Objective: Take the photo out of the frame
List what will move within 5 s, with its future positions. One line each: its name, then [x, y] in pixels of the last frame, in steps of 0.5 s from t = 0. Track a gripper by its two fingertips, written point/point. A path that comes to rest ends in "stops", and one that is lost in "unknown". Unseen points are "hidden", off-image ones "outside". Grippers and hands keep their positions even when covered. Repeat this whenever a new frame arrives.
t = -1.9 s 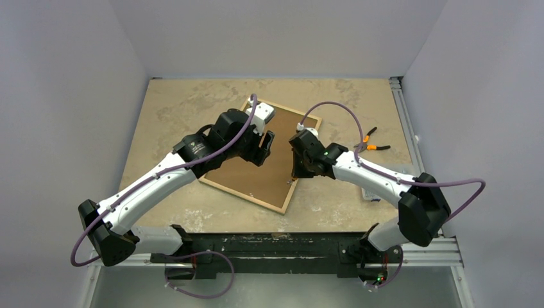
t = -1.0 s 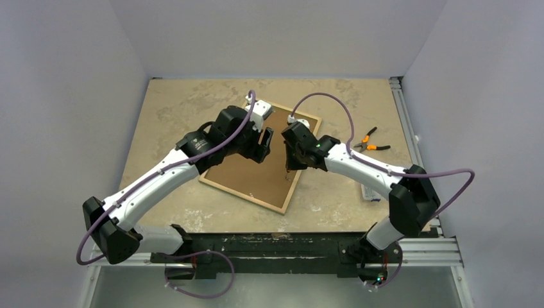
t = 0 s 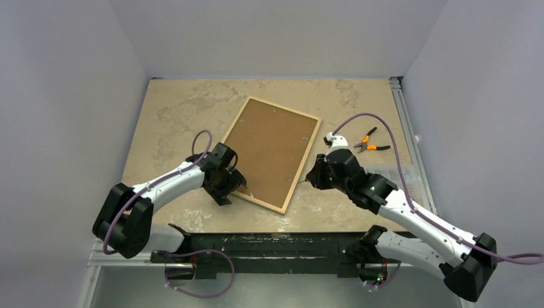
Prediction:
green wooden picture frame: [264, 151] [264, 151] [270, 150] [277, 162] [276, 167] stops
brown backing board: [264, 151] [264, 151] [270, 150] [277, 162] [276, 167] stops
orange-handled screwdriver: [312, 179] [310, 182] [306, 186] [286, 192] [260, 188] [242, 178] [238, 174] [235, 173] [231, 178] stops
robot's left gripper: [231, 201]/[245, 187] [232, 199]/[237, 192] [232, 188]/[236, 185] [221, 181]/[226, 180] [216, 183]/[227, 180] [196, 159]/[213, 146] [200, 145]/[217, 134] [208, 145]/[222, 134] stops
robot's right gripper: [309, 175]/[312, 175] [311, 179]/[315, 178] [299, 186]/[302, 185] [284, 188]/[287, 187] [255, 186]/[258, 185] [240, 180]/[243, 178] [236, 173]/[239, 171] [237, 174]/[240, 172] [231, 179]/[234, 177] [228, 183]/[231, 181] [229, 184]/[232, 182]

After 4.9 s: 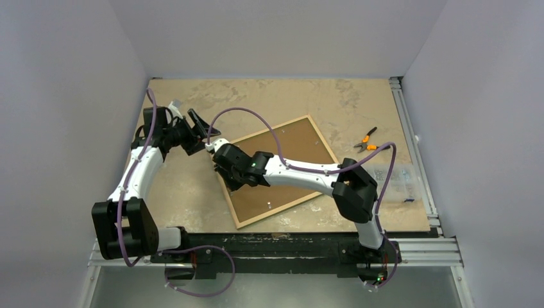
orange-handled screwdriver: [230, 182] [231, 183] [235, 183] [246, 184] [274, 172] [326, 150] [358, 133] [363, 130] [359, 124] stops
robot's left gripper: [208, 144]/[219, 132] [209, 145]/[219, 133] [209, 144]/[220, 132] [210, 144]/[220, 133] [226, 152]/[236, 141] [233, 154]/[242, 143] [237, 153]/[246, 142] stops
robot's right gripper: [229, 184]/[232, 182] [230, 183]/[233, 181] [235, 183]/[238, 181] [247, 183]/[250, 181] [265, 172]/[269, 170] [323, 146]/[326, 146] [354, 128]/[356, 130] [361, 130]/[363, 133] [358, 121]/[359, 123] [359, 121]/[360, 125] [359, 122]/[362, 128]

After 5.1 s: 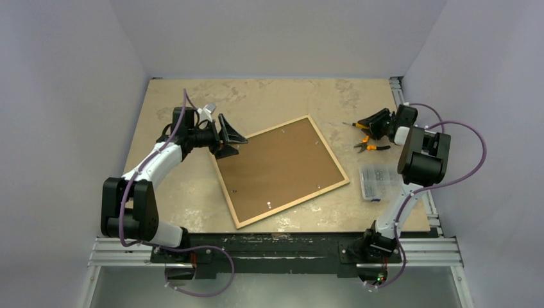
green wooden picture frame: [276, 167] [276, 167] [276, 167] [276, 167] [276, 167] [276, 167] [276, 167] [276, 167] [275, 171] [270, 180] [265, 179]
brown backing board: [276, 167] [276, 167] [276, 167] [276, 167] [276, 167] [276, 167] [276, 167] [276, 167] [275, 171] [270, 180] [265, 179]
robot's left gripper: [239, 151]/[247, 141] [239, 152]/[248, 141] [241, 152]/[249, 142] [242, 153]/[250, 143] [244, 159]/[255, 150] [260, 166]/[275, 168] [276, 174]/[292, 186] [281, 175]/[297, 190] [283, 178]/[298, 193] [290, 186]/[305, 209] [290, 187]/[303, 211]
robot's right gripper: [359, 123]/[362, 129] [359, 121]/[365, 131] [361, 121]/[369, 132] [364, 118]/[372, 129] [365, 121]/[380, 132] [326, 166]/[341, 173] [332, 186]/[340, 193] [333, 186]/[340, 192] [333, 185]/[335, 188] [334, 183]/[336, 185] [328, 182]/[330, 184]

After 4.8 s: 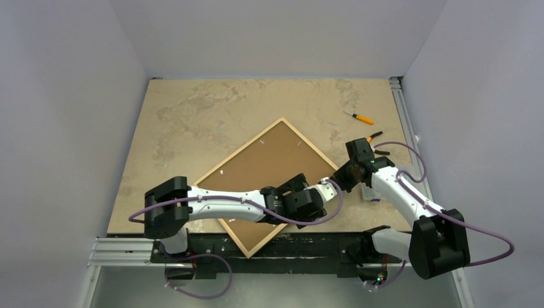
green wooden picture frame: [266, 181] [264, 174] [263, 164] [259, 165] [257, 165] [255, 165] [254, 163] [252, 160] [244, 145] [218, 138] [212, 133]
brown backing board: [266, 181] [264, 174] [263, 164] [259, 165] [257, 165] [255, 165] [254, 163] [252, 160] hidden hidden hidden
white-bordered landscape photo: hidden hidden hidden hidden hidden hidden hidden hidden [241, 137] [220, 138] [213, 134]
robot's left gripper: [291, 189]/[305, 213] [287, 184]/[297, 205] [289, 184]/[291, 190] [285, 181]/[287, 186] [283, 180]/[286, 185] [280, 174]/[287, 186] [273, 168]/[279, 177] [270, 163]/[272, 167] [261, 121]/[266, 125] [217, 113]/[222, 113] [186, 111]/[190, 108]
robot's right gripper: [329, 182]/[331, 184] [326, 181]/[327, 184] [323, 176]/[324, 179] [318, 153]/[331, 170] [313, 157]/[323, 175] [312, 160]/[313, 164] [313, 160]/[315, 165] [326, 128]/[342, 141] [344, 128]/[364, 139] [331, 143]/[351, 153] [326, 144]/[344, 154]

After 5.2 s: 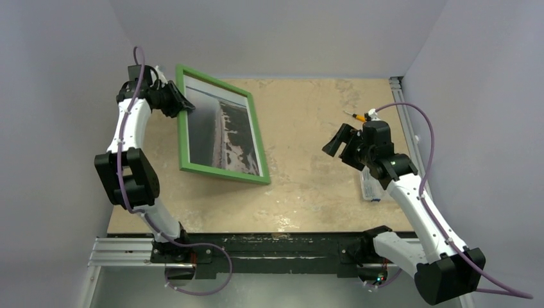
green wooden picture frame: [221, 128] [213, 129] [210, 129] [210, 132] [212, 141] [212, 141] [213, 140] [217, 135] [252, 140] [291, 138] [306, 141]
white-bordered landscape photo: [221, 128] [213, 131] [210, 133] [209, 137] [208, 144] stops
robot's left gripper: [190, 112]/[193, 109] [178, 119]/[182, 116] [173, 122]/[178, 119] [168, 128]/[175, 124] [157, 135]/[168, 130] [166, 143]/[176, 138] [170, 143]/[174, 141] [170, 131]/[174, 130] [208, 132]/[212, 131] [253, 136]/[257, 135] [266, 137]/[269, 136]
robot's right gripper: [324, 148]/[343, 158] [323, 151]/[342, 160] [323, 153]/[341, 162] [322, 155]/[341, 164] [322, 158]/[341, 167] [320, 158]/[339, 167] [321, 159]/[339, 168] [322, 159]/[341, 167] [325, 162]/[345, 170] [332, 162]/[353, 170] [333, 163]/[354, 172]

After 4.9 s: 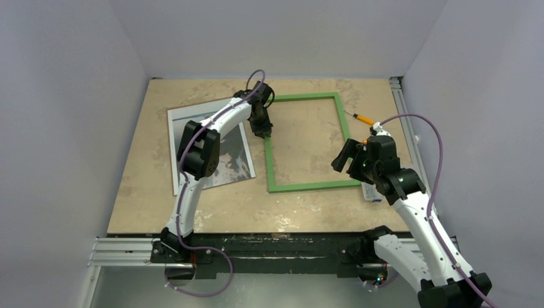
robot's left gripper: [266, 137]/[270, 136] [260, 134]/[264, 132] [245, 124]/[260, 119] [214, 145]/[230, 142] [199, 153]/[216, 144] [206, 153]/[222, 143] stops
robot's right gripper: [333, 163]/[354, 171] [328, 161]/[349, 169] [299, 156]/[318, 161] [246, 167]/[260, 167] [248, 171]/[262, 171] [245, 170]/[261, 169] [243, 166]/[257, 166] [244, 165]/[255, 166] [243, 166]/[252, 168] stops

